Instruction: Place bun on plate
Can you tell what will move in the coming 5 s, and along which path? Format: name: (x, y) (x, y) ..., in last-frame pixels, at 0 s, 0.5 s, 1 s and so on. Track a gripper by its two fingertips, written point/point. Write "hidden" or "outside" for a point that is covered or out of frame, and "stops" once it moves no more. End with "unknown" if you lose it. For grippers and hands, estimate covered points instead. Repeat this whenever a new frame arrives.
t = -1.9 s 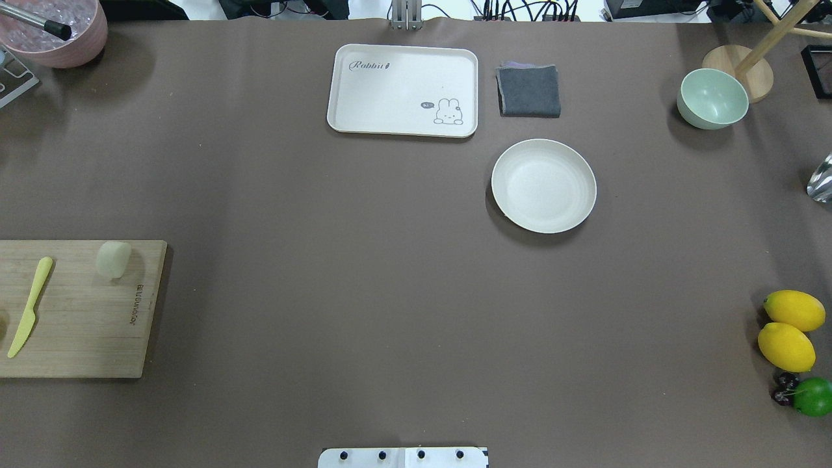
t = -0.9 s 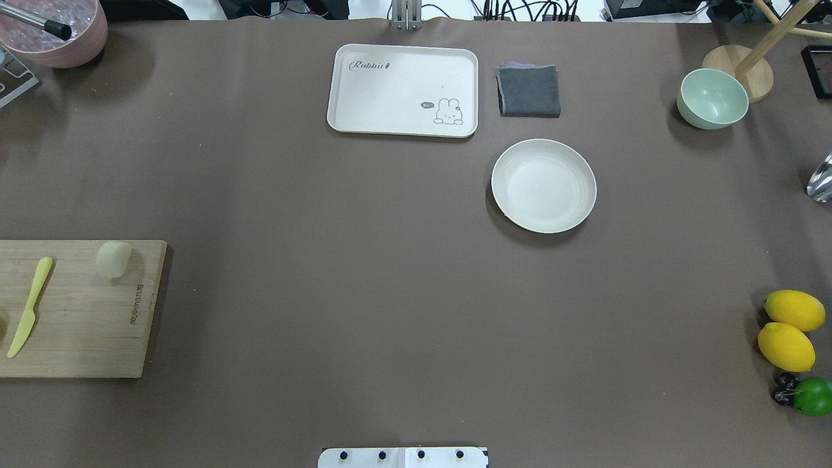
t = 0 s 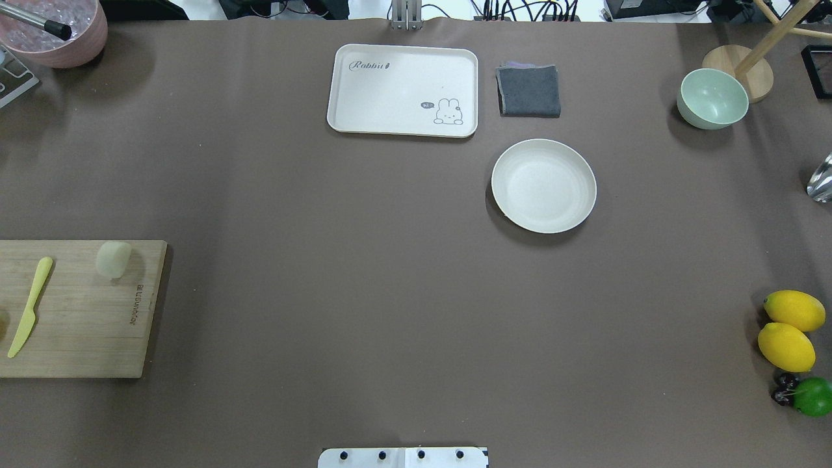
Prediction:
round white plate: (543, 186) (543, 186) (543, 186) (543, 186) (543, 186) (543, 186) (543, 186) (543, 186) (529, 190) (490, 200) (450, 211)
robot's left gripper: outside outside outside outside outside outside outside outside outside outside (9, 231)/(61, 225)
robot's right gripper: outside outside outside outside (807, 176)/outside (653, 164)/(693, 159) (595, 181)/(629, 176) (578, 185)/(607, 181) (583, 189)/(593, 187) (554, 177)/(557, 177) (502, 192)/(504, 192)

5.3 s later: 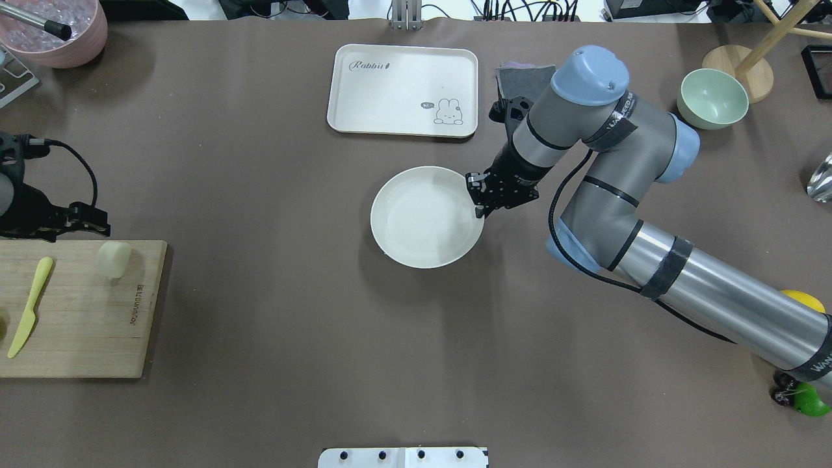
round white plate: (426, 217) (417, 232) (408, 247) (399, 261) stops
pale steamed bun: (113, 259) (117, 259) (120, 260) (125, 259) (220, 246) (331, 254) hidden hidden (395, 277) stops
robot's left gripper: (57, 237)/(108, 232) (93, 247)/(141, 244) (111, 257)/(146, 256) (130, 255)/(138, 255) (217, 226)/(221, 225) (334, 249)/(338, 247) (394, 263)/(400, 262) (391, 272)/(405, 268) (387, 275)/(403, 272) (381, 275)/(409, 269) (322, 237)/(374, 230)
robot's right gripper: (479, 215)/(481, 215) (460, 246)/(462, 246) (454, 255)/(457, 255) (435, 249)/(460, 250) (454, 205)/(499, 212) (516, 175)/(559, 182) (538, 173)/(580, 180) (548, 172)/(591, 179) (550, 171)/(592, 179) (548, 171)/(590, 178) (596, 142)/(639, 150)

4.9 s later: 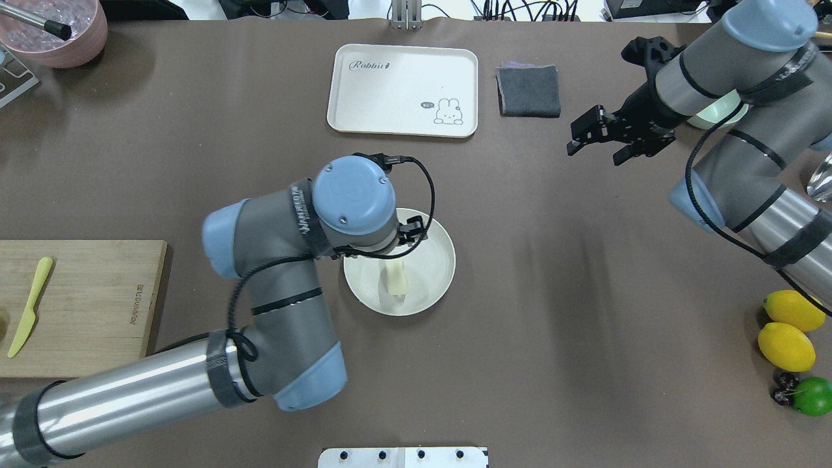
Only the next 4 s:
robot's left gripper: (354, 251)/(404, 241) (202, 187)/(257, 189) outside outside outside outside stops
robot's right gripper: (570, 152)/(613, 160) (685, 135)/(727, 138) (827, 160)/outside outside outside outside outside outside outside

